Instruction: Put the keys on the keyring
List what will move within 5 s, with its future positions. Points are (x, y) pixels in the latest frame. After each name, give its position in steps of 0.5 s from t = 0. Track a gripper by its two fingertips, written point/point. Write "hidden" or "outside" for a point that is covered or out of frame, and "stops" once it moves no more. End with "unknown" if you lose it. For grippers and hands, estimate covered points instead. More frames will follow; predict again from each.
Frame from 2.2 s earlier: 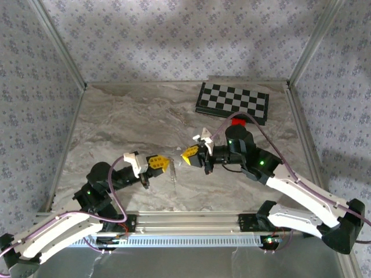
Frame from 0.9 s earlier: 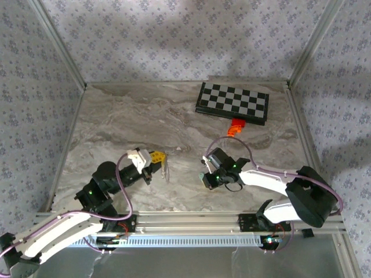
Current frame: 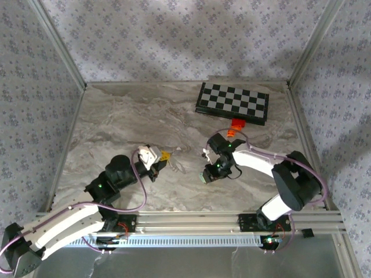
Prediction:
robot's right gripper: (206, 181)/(211, 180) (205, 181)/(208, 180) (207, 183)/(208, 182) (207, 180)/(208, 179) (210, 175)/(210, 175) (206, 177)/(212, 173) (207, 158)/(215, 155) (206, 171)/(212, 168) (206, 175)/(211, 172) stops

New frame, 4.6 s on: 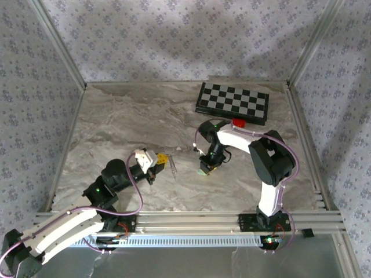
key with green tag: (205, 172) (205, 172) (205, 172) (205, 172) (203, 171) (199, 170) stops
robot's right gripper: (206, 173)/(209, 172) (207, 173)/(209, 172) (207, 174)/(208, 173) (207, 174)/(208, 173) (207, 172)/(207, 172) (201, 169)/(201, 169) (200, 170)/(200, 170) (196, 169)/(201, 163) (196, 157)/(202, 153) (197, 167)/(202, 164) (197, 171)/(201, 168)

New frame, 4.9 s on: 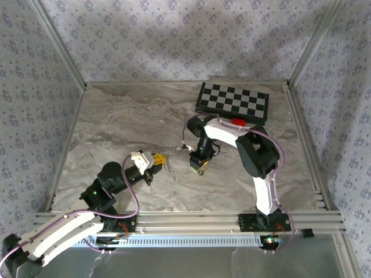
large metal keyring: (169, 167) (168, 167) (168, 167) (168, 167) (166, 168) (166, 172) (171, 174) (178, 176) (176, 176) (175, 176) (170, 172)
key with green tag: (198, 170) (197, 170) (197, 170) (197, 170) (190, 162) (179, 162) (176, 168) (178, 170) (179, 166) (181, 163) (174, 164)
robot's left gripper: (164, 157)/(165, 157) (164, 157)/(164, 157) (164, 157)/(164, 157) (164, 157)/(164, 157) (163, 158)/(163, 158) (164, 161)/(164, 162) (171, 165)/(171, 165) (176, 165)/(176, 165) (165, 154)/(165, 154) (169, 161)/(169, 161) (169, 162)/(169, 162)
robot's right gripper: (196, 170)/(201, 167) (198, 171)/(201, 169) (199, 172)/(200, 170) (200, 172)/(201, 171) (192, 162)/(192, 162) (181, 158)/(181, 158) (180, 164)/(180, 164) (179, 163)/(179, 163) (190, 158)/(190, 158) (183, 157)/(183, 157) (176, 163)/(176, 162)

